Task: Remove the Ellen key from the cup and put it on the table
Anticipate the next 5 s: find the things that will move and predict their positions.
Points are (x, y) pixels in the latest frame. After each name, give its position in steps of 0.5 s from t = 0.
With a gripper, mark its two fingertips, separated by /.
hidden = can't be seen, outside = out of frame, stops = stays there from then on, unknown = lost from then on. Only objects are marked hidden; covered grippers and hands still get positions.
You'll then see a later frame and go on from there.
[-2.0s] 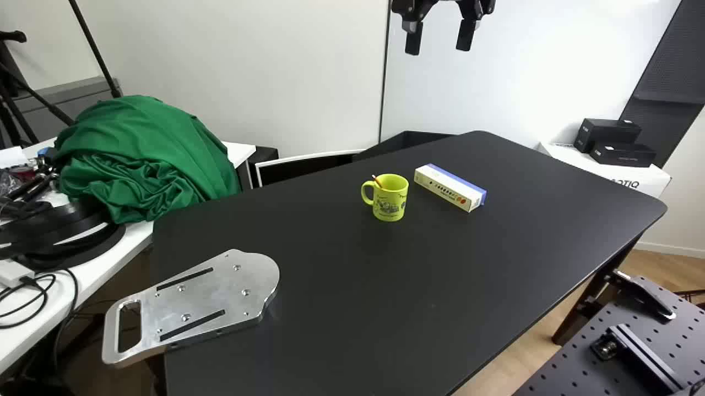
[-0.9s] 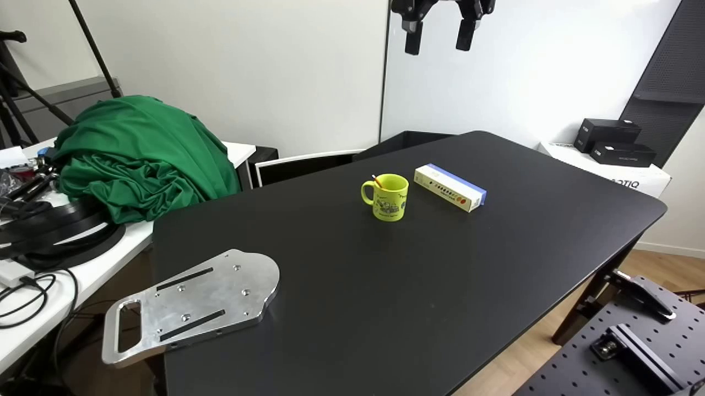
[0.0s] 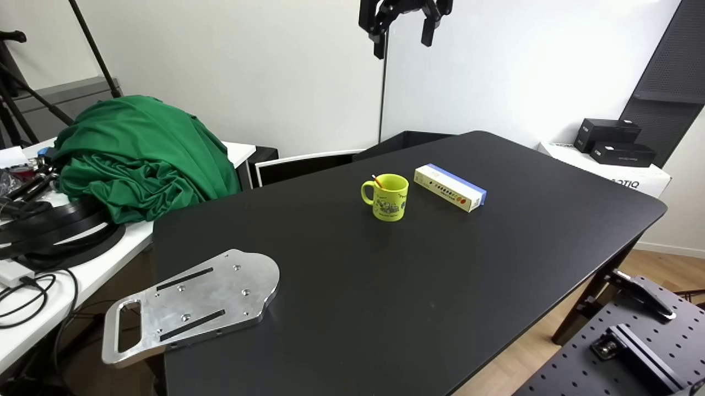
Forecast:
gripper: (423, 43)/(380, 55) (401, 85)/(362, 104) (393, 125)/(358, 142) (388, 149)/(355, 165) (391, 162)/(359, 178) (399, 165)/(368, 182) (402, 168)/(371, 184) (399, 173)/(373, 187) (392, 179)/(382, 185) (392, 182)/(385, 185) (400, 179)/(379, 189)

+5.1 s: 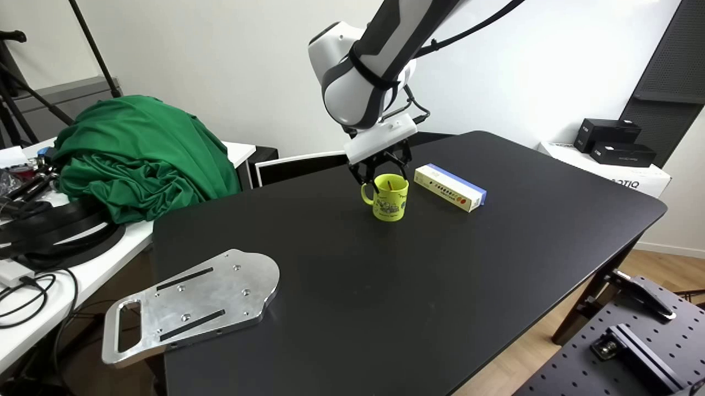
orange Allen key: (390, 196) (390, 196) (384, 178) (378, 159) (373, 146) (378, 179) (382, 212) (388, 240) (393, 253) (393, 254) (384, 241)
gripper: (402, 178)/(378, 190) (401, 182)/(383, 191) (395, 188)/(392, 189) (385, 163)/(382, 165) (374, 129)/(370, 130) (394, 146)/(389, 147) (390, 190)/(386, 191) (398, 215)/(395, 215) (401, 228)/(398, 228) (405, 231)/(402, 231) (391, 212)/(388, 213)

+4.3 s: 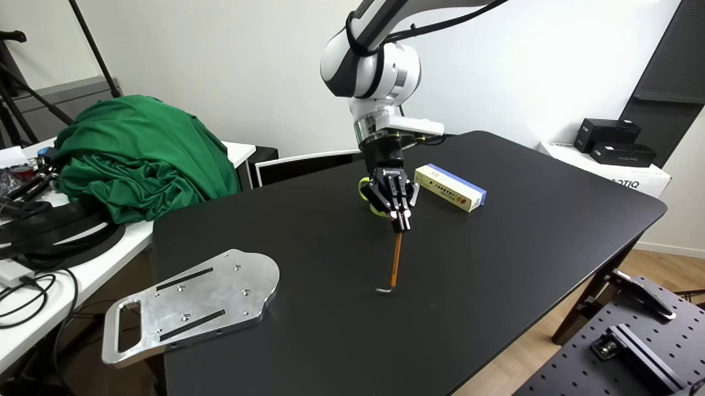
orange Allen key: (395, 259) (387, 246) (378, 233) (373, 224) (379, 233) (391, 245) (390, 245) (384, 240) (380, 236) (380, 242) (380, 242)
gripper: (404, 232)/(400, 233) (398, 218)/(395, 219) (385, 208)/(382, 209) (382, 205)/(379, 207) (400, 224)/(397, 226) (420, 255)/(417, 257) (415, 263)/(413, 265) (407, 257)/(404, 259) (401, 252)/(398, 254) (407, 242)/(391, 254) (400, 223)/(368, 239)

